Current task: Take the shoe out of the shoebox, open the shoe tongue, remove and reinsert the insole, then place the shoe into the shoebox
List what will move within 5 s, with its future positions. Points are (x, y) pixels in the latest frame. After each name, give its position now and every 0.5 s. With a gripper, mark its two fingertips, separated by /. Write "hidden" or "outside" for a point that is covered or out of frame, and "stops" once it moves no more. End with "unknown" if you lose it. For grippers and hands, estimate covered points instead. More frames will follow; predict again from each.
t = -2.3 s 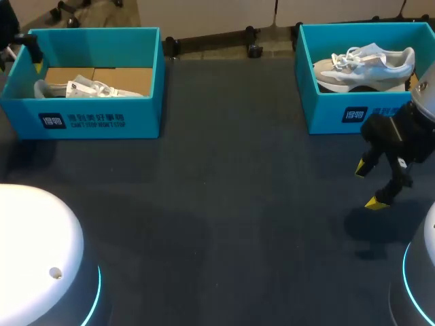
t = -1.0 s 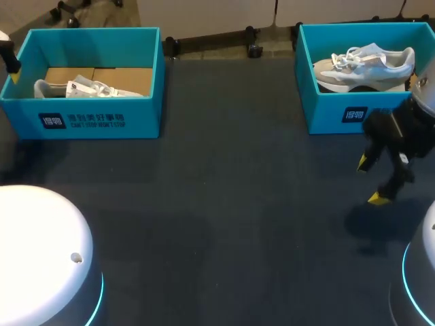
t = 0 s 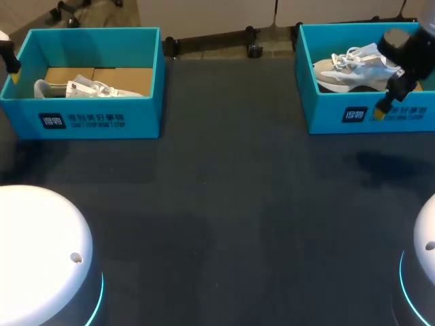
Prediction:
robot's right gripper: (377, 118)/(396, 102) (391, 89)/(419, 75) (388, 64)/(422, 54) (391, 46)/(426, 35) (390, 43)/(424, 34) (395, 47)/(429, 39) (393, 52)/(425, 45) (393, 56)/(423, 50) (396, 61)/(423, 57) (393, 68)/(422, 65) (392, 73)/(420, 72)

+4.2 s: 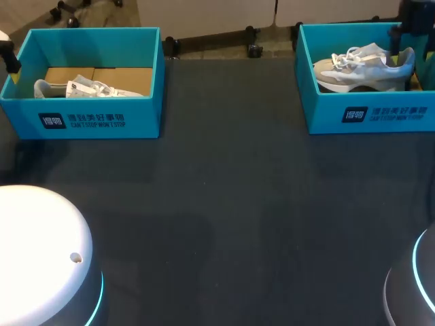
white and beige sneaker: (366, 71) (366, 71) (366, 71) (366, 69) (365, 63) (364, 57) (373, 36) (376, 20) (365, 19) (349, 26) (330, 48)
robot's right gripper: (397, 64)/(423, 61) (393, 71)/(422, 69) (393, 75)/(420, 75) (393, 78)/(416, 78) (402, 78)/(409, 78) (408, 64)/(413, 64) (421, 40)/(427, 39) (428, 22)/(434, 22) (421, 17)/(428, 16) (407, 32)/(415, 31) (386, 61)/(394, 60)

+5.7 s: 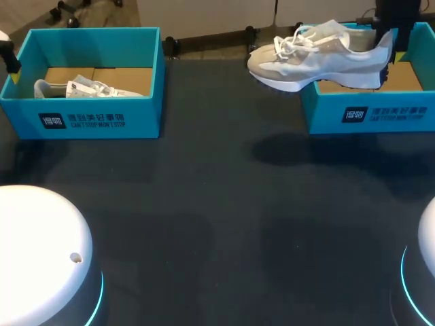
white and beige sneaker: (322, 60) (309, 71) (272, 122) (268, 130) (259, 147) (243, 176) (227, 205) (219, 219) (219, 225) stops
robot's right gripper: (383, 64)/(391, 63) (370, 82)/(378, 82) (337, 133)/(345, 133) (337, 138)/(345, 138) (317, 167)/(325, 167) (294, 201)/(302, 201) (286, 211)/(293, 211) (283, 220)/(290, 220) (282, 229)/(289, 229) (282, 229)/(289, 230) (262, 218)/(293, 219)

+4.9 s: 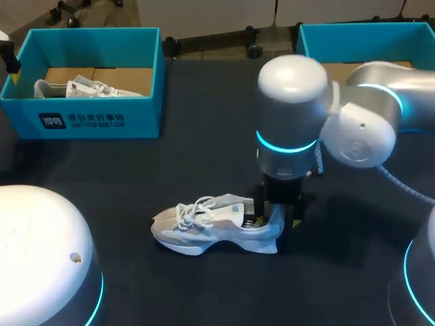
robot's right gripper: (265, 223)/(289, 224) (270, 201)/(309, 199) (293, 196)/(328, 190) (304, 192)/(331, 182) (320, 197)/(336, 182) (327, 219)/(339, 194) (328, 222)/(338, 196) (324, 239)/(331, 210) (320, 241)/(325, 210) (302, 241)/(307, 211) (291, 241)/(296, 211)

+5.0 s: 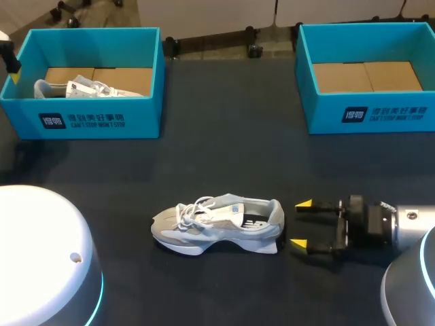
robot's right gripper: (291, 241)/(296, 211) (282, 240)/(287, 210) (278, 241)/(282, 211) (274, 242)/(278, 212) (271, 240)/(275, 211) (269, 239)/(272, 210) (268, 238)/(271, 209) (265, 237)/(268, 209) (261, 238)/(263, 210) (256, 238)/(255, 210) (255, 236)/(254, 208)

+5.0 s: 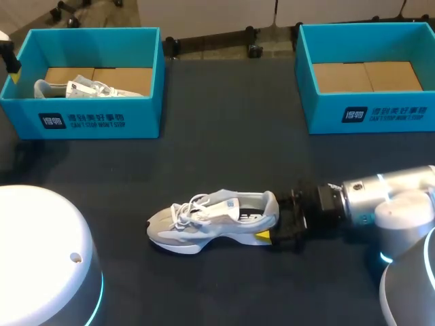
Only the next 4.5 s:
robot's left gripper: (14, 80)/outside (14, 80)/outside (14, 80)/outside (14, 80)/outside (14, 80)/outside (14, 80)/outside (14, 80)/outside (28, 88)/outside (58, 94)/(18, 108) (59, 97)/(25, 116)

